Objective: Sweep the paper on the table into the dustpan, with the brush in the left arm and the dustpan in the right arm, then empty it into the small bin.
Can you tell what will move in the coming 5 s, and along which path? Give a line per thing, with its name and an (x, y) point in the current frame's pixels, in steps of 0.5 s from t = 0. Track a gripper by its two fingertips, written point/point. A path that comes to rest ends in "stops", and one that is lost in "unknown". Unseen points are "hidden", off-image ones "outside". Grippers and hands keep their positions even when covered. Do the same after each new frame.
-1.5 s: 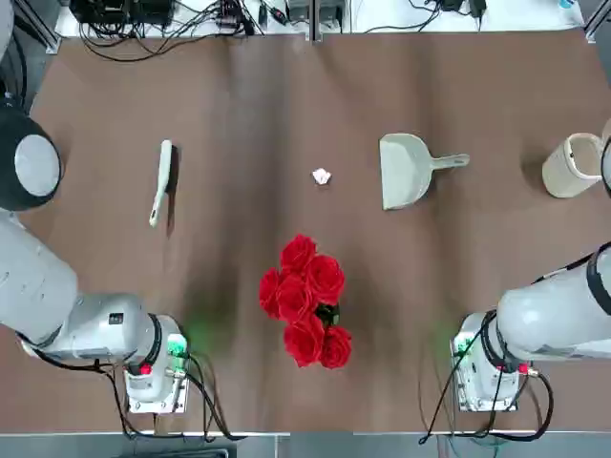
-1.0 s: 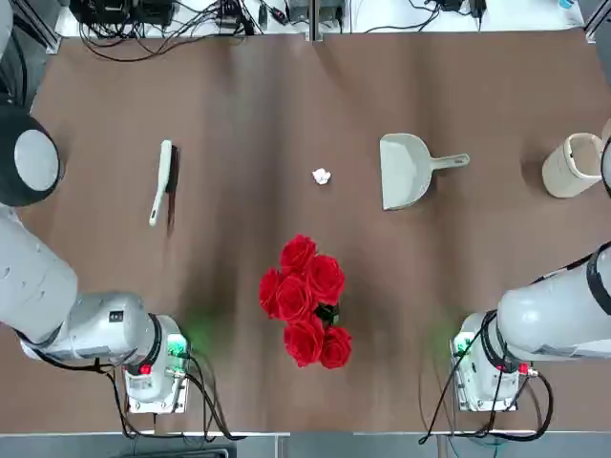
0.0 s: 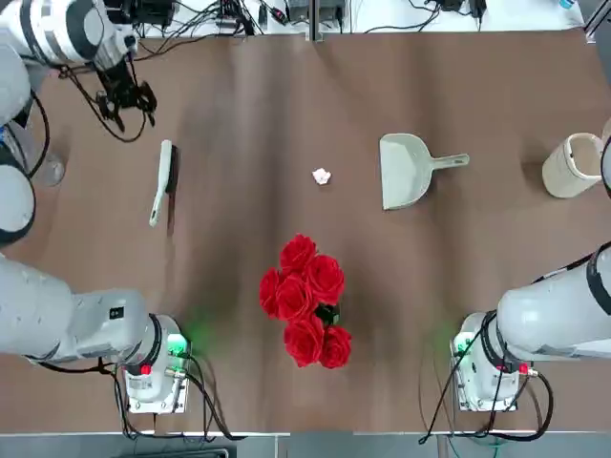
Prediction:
white hand brush with black bristles: (165, 178) (165, 178) (165, 178) (165, 178) (165, 178) (162, 178) (160, 175) (166, 159) (188, 143) (214, 142) (230, 144)
left gripper: (122, 132)/(154, 125) (130, 164)/(161, 158) (138, 197)/(168, 191) (144, 208)/(172, 203) (146, 210)/(169, 207) (150, 210)/(164, 208) (152, 206)/(160, 205) (159, 190)/(167, 189) (180, 174)/(188, 173) (207, 173)/(214, 172) (223, 174)/(231, 173)
right gripper: outside outside (507, 8)/(509, 1) (500, 15)/(502, 4) (496, 29)/(499, 14) (494, 42)/(498, 27) (490, 60)/(494, 44) (483, 86)/(486, 68) (475, 111)/(478, 93) (471, 130)/(474, 113) (467, 147)/(469, 130)

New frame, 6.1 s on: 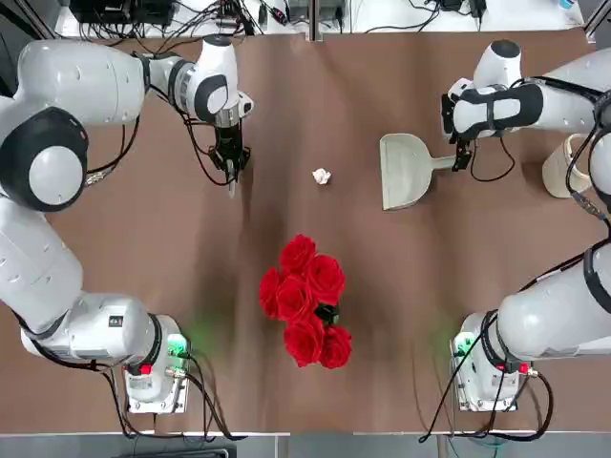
white hand brush with black bristles: (235, 153) (235, 153) (235, 153) (238, 154) (253, 162) (273, 172) (282, 178) (291, 186) (299, 189) (304, 188) (308, 192)
pale green dustpan: (411, 170) (411, 169) (410, 166) (406, 163) (396, 165) (383, 168) (374, 171) (368, 172) (365, 172) stops
left gripper: (229, 182)/(237, 182) (229, 181)/(237, 181) (229, 181)/(236, 181) (232, 183)/(239, 183) (246, 190)/(254, 190) (264, 199)/(272, 200) (271, 205)/(279, 206) (279, 213)/(286, 214) (287, 214)/(295, 215) (290, 211)/(299, 212) (296, 215)/(305, 216)
right gripper: (454, 171)/(457, 155) (452, 168)/(453, 155) (450, 165)/(450, 154) (445, 165)/(446, 154) (434, 168)/(435, 157) (420, 171)/(421, 161) (410, 175)/(411, 164) (404, 178)/(405, 167) (402, 179)/(403, 167) stops

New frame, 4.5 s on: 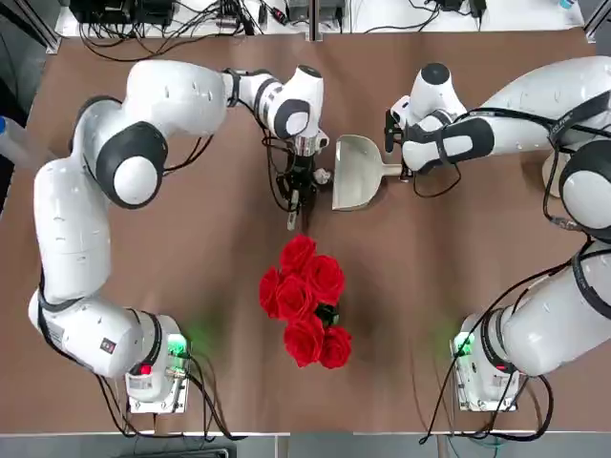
white hand brush with black bristles: (304, 188) (308, 192) (312, 192) (320, 192) (331, 194) (332, 191) (329, 194) (330, 196) (335, 197) (341, 198) (329, 188)
crumpled white paper: (322, 177) (323, 177) (324, 177) hidden hidden hidden hidden hidden hidden (362, 180) (364, 180)
left gripper: (290, 211)/(299, 212) (296, 215)/(305, 216) (300, 216)/(308, 217) (309, 216)/(318, 217) (322, 218)/(330, 218) (323, 215)/(331, 215) (319, 218)/(327, 218) (320, 220)/(329, 220) (326, 220)/(335, 220) (332, 222)/(341, 222) (320, 211)/(328, 211)

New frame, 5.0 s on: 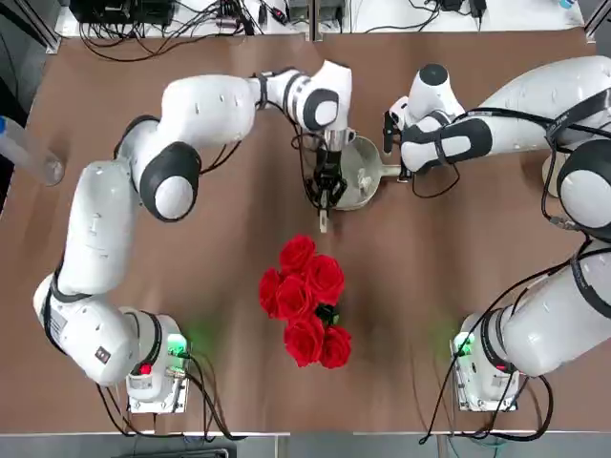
white hand brush with black bristles: (329, 188) (293, 149) (253, 137) (211, 131) (177, 128) (166, 132) (163, 143) (167, 153) (170, 156) (171, 158) (173, 160)
pale green dustpan: (362, 173) (366, 170) (377, 159) (390, 145) (405, 133) (429, 122) (455, 115) (475, 111) (489, 106) (506, 103) (535, 104)
crumpled white paper: (364, 180) (367, 177) (377, 166) (389, 152) (404, 139) (427, 128) (453, 121) (473, 114) (487, 107) (498, 101) hidden
left gripper: (320, 211)/(328, 211) (284, 173)/(293, 173) (244, 162)/(253, 163) (202, 159)/(211, 160) (166, 157)/(176, 158) (154, 161)/(164, 162) (149, 172)/(159, 174) (152, 181)/(162, 184) (155, 183)/(164, 186) stops
right gripper: (399, 179)/(400, 168) (403, 178)/(404, 166) (413, 172)/(414, 159) (424, 164)/(426, 151) (437, 157)/(440, 144) (462, 151)/(465, 137) (488, 149)/(492, 135) (502, 149)/(507, 135) (509, 146)/(514, 133) (520, 143)/(526, 131) (541, 147)/(549, 134)

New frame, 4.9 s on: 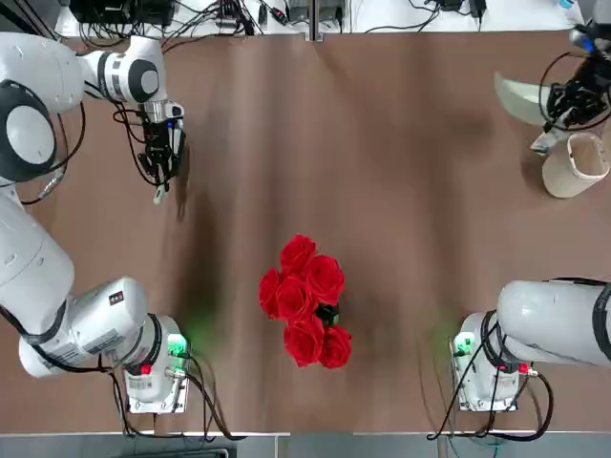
white hand brush with black bristles: (173, 160) (173, 160) (173, 161) (173, 161) (173, 162) (175, 164) (176, 166) (176, 169) stops
pale green dustpan: (531, 104) (552, 104) (553, 111) (554, 118) (557, 123) (562, 126) (568, 128) (574, 127) (579, 125) (579, 132) (571, 130)
left gripper: (158, 187)/(167, 190) (158, 187)/(167, 190) (158, 187)/(167, 190) (158, 188)/(168, 191) (158, 189)/(169, 191) (159, 190)/(170, 193) (160, 192)/(172, 194) (160, 192)/(173, 194) (159, 192)/(175, 193) (144, 168)/(171, 168) (117, 121)/(149, 117)
right gripper: (538, 147)/(546, 135) (551, 145)/(559, 133) (550, 151)/(558, 138) (549, 156)/(557, 144) (551, 160)/(559, 148) (557, 162)/(564, 149) (563, 165)/(570, 151) (568, 164)/(574, 151) (572, 163)/(579, 150) (573, 169)/(579, 155) (566, 166)/(572, 152)

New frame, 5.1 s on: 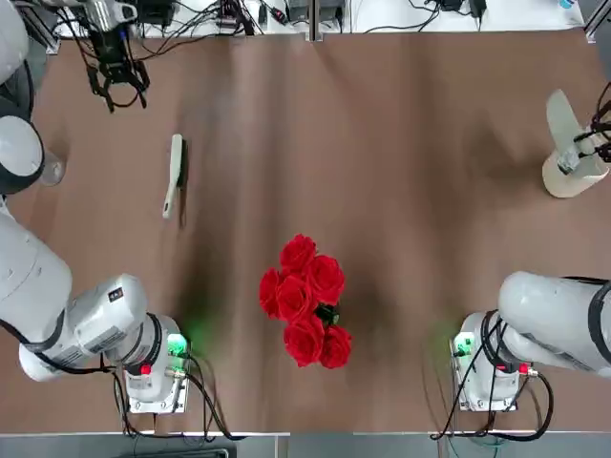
pale green dustpan: (569, 130) (563, 108) (558, 85) (516, 70) (483, 57) (458, 58) (438, 81) (413, 103) (399, 132) (414, 135) (428, 138)
left gripper: (112, 112)/(145, 107) (100, 93)/(136, 87) (89, 74)/(127, 67) (80, 56)/(121, 51) (70, 39)/(110, 34) (67, 32)/(107, 27) (71, 37)/(110, 32) (63, 37)/(103, 32) (68, 31)/(107, 26) (72, 28)/(111, 23) (75, 25)/(114, 21)
right gripper: (564, 165)/(571, 152) (563, 146)/(570, 132) (563, 126)/(569, 112) (530, 109)/(537, 94) (503, 94)/(509, 80) (486, 91)/(491, 76) (476, 100)/(480, 83) (457, 107)/(460, 92) (441, 124)/(442, 112) (455, 127)/(455, 115) (468, 131)/(468, 119)

